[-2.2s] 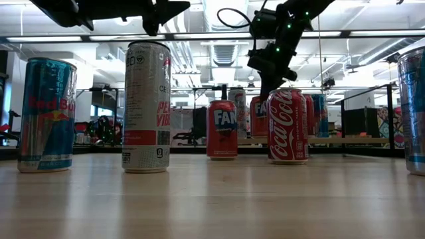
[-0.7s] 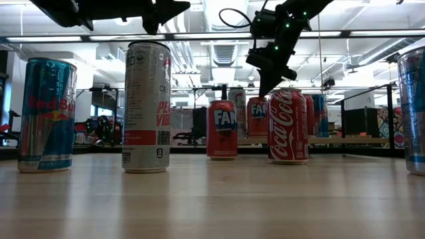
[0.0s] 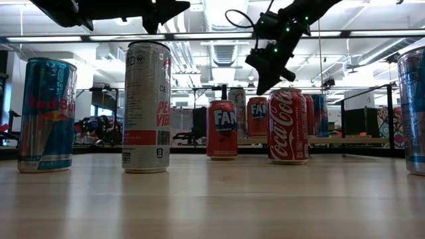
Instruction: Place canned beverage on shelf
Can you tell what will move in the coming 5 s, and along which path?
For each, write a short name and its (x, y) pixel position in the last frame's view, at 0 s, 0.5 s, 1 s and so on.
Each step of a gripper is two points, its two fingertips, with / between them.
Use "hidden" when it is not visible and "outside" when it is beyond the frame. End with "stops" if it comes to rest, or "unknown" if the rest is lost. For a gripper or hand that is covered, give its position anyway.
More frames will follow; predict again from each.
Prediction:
robot's right gripper: (259, 95)/(259, 95) (259, 99)/(260, 99) (262, 99)/(262, 99) (260, 92)/(260, 92) (270, 97)/(270, 97) (266, 98)/(266, 98) (266, 97)/(266, 97) (265, 101)/(265, 101) (263, 100)/(263, 100) (263, 86)/(263, 86) (255, 59)/(255, 59)

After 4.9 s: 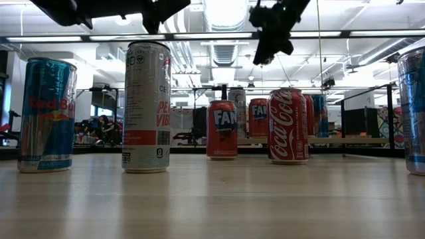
robot's right gripper: (256, 64)/(256, 64) (253, 41)/(253, 41) (264, 23)/(264, 23) (292, 7)/(292, 7) (316, 8)/(316, 8) (347, 24)/(347, 24) (338, 9)/(338, 9) (340, 21)/(340, 21) (346, 29)/(346, 29) outside outside

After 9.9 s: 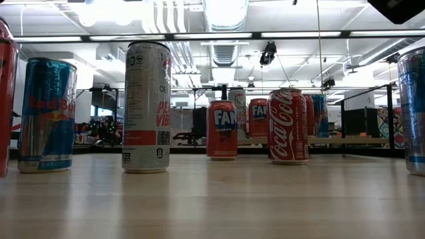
tall red can: (3, 97) (43, 8) (153, 5) (234, 10) (261, 33) (267, 64) (268, 85) (262, 102) (259, 104) (260, 105) (259, 108)
robot's left gripper: outside outside outside outside (255, 17)/(260, 14) (261, 52)/(268, 53) (261, 72)/(269, 74) (256, 86)/(262, 89) (255, 90)/(261, 92) (256, 91)/(262, 93) (254, 94)/(261, 96)

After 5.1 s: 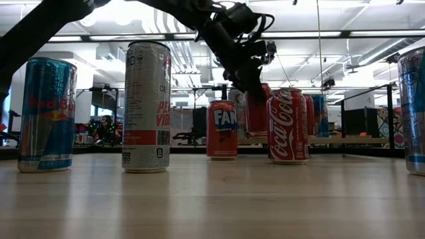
robot's left gripper: (254, 95)/(261, 97) (254, 96)/(260, 98) (253, 99)/(259, 101) (255, 95)/(263, 98) (256, 79)/(263, 81) (249, 39)/(257, 34) (229, 8)/outside (207, 11)/outside (195, 18)/(199, 5) stops
robot's right gripper: outside outside outside outside outside (292, 1)/(292, 2) (282, 28)/(282, 28) (266, 62)/(266, 62) (256, 78)/(256, 78) (261, 84)/(261, 84) (264, 87)/(264, 87)

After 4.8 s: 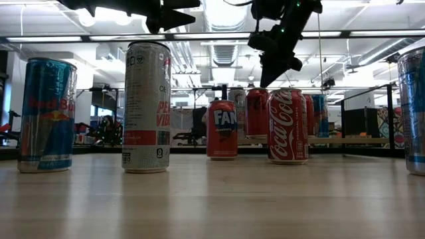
tall red can: (258, 113) (258, 113) (259, 113) (260, 113) (260, 113) (261, 113) (262, 113) (264, 112) (266, 112) stops
robot's right gripper: (263, 87)/(263, 87) (265, 89)/(265, 89) (267, 90)/(267, 90) (268, 88)/(268, 88) (265, 86)/(265, 86) (270, 89)/(270, 89) (270, 84)/(270, 84) (269, 89)/(269, 89) (276, 91)/(276, 91) (277, 89)/(277, 89) (272, 82)/(272, 82)

